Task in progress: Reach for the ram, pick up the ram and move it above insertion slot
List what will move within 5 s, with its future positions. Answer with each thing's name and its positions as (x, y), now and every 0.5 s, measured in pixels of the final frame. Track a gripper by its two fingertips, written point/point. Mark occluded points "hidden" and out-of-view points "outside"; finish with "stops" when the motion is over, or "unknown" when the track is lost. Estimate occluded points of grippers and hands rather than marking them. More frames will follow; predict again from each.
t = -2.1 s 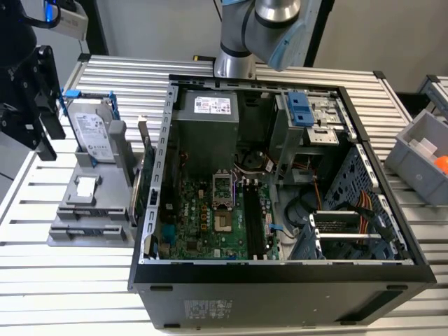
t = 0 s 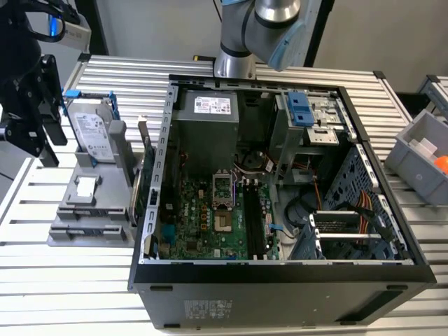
black two-finger gripper: (50, 165)/(59, 143) (51, 165)/(60, 144) (51, 166)/(60, 145) (52, 167)/(61, 146) (52, 168)/(61, 147) (53, 169)/(62, 148) (53, 171)/(62, 150) stops

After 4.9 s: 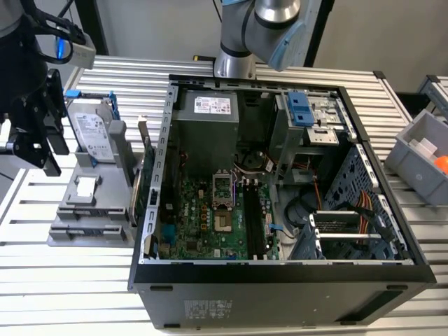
black two-finger gripper: (54, 174)/(62, 153) (54, 174)/(63, 153) (55, 175)/(63, 154) (55, 175)/(63, 154) (56, 176)/(64, 155) (56, 178)/(64, 157) (58, 180)/(66, 159) (60, 182)/(67, 161) (61, 184)/(69, 162) (62, 186)/(70, 165) (63, 189)/(70, 167)

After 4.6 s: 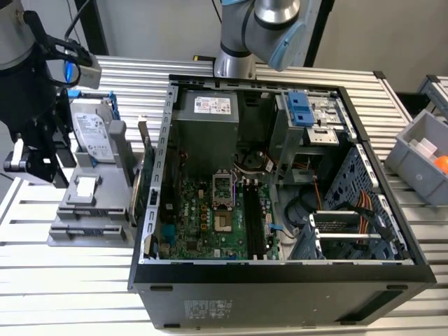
black two-finger gripper: (62, 186)/(70, 165) (63, 189)/(70, 168) (63, 192)/(71, 171) (64, 195)/(71, 173) (65, 197)/(72, 176) (65, 199)/(72, 178) (66, 201)/(74, 179) (67, 203)/(74, 182) (68, 206)/(75, 184) (69, 210)/(75, 188) (70, 214)/(76, 192)

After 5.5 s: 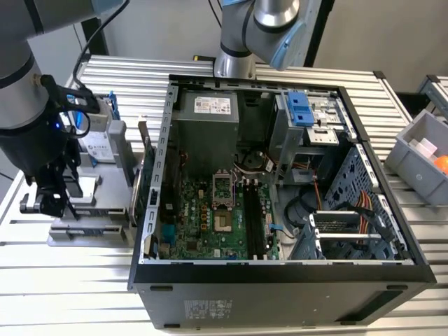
black two-finger gripper: (71, 218)/(77, 195) (72, 220)/(78, 198) (73, 222)/(80, 200) (75, 224)/(81, 202) (76, 225)/(83, 204) (78, 228)/(83, 207) (79, 229)/(84, 208) (79, 230)/(85, 209) (80, 232)/(86, 211) stops

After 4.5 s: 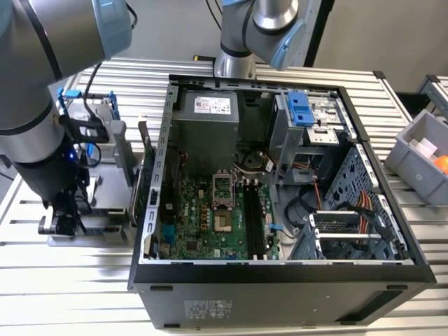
black two-finger gripper: (81, 233)/(86, 212) (82, 234)/(87, 213) (82, 236)/(88, 215) (83, 237)/(88, 216) (83, 238)/(89, 217) (84, 239)/(90, 218) (84, 240)/(90, 220) (85, 241)/(91, 221) (86, 242)/(92, 222) stops

